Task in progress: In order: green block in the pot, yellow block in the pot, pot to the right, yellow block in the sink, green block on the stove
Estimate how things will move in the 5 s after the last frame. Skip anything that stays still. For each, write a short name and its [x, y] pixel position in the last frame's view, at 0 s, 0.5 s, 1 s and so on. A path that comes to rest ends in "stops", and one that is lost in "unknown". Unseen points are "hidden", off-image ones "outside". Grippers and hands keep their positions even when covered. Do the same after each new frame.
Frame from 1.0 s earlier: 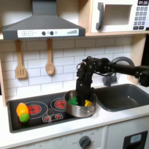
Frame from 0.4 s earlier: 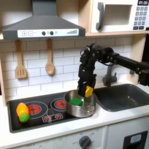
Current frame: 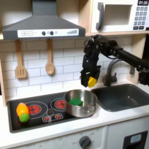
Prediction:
yellow triangular block: [92, 82] [102, 82] [113, 82] [116, 94] [117, 107] stops
gripper: [89, 83] [102, 81] [111, 81] [114, 82] [112, 82] [104, 80] [96, 80] [90, 86] [84, 89] [82, 92] [79, 94]

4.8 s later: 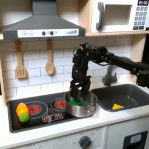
green block: [76, 102] [76, 102] [76, 102] [77, 103] [78, 102] [79, 102] [81, 100] [79, 91] [74, 89] [66, 92] [58, 96]
gripper: [80, 94] [78, 96] [77, 98] [78, 101] [78, 101] [78, 101] [80, 96] [80, 87] [73, 84] [62, 86] [52, 91]

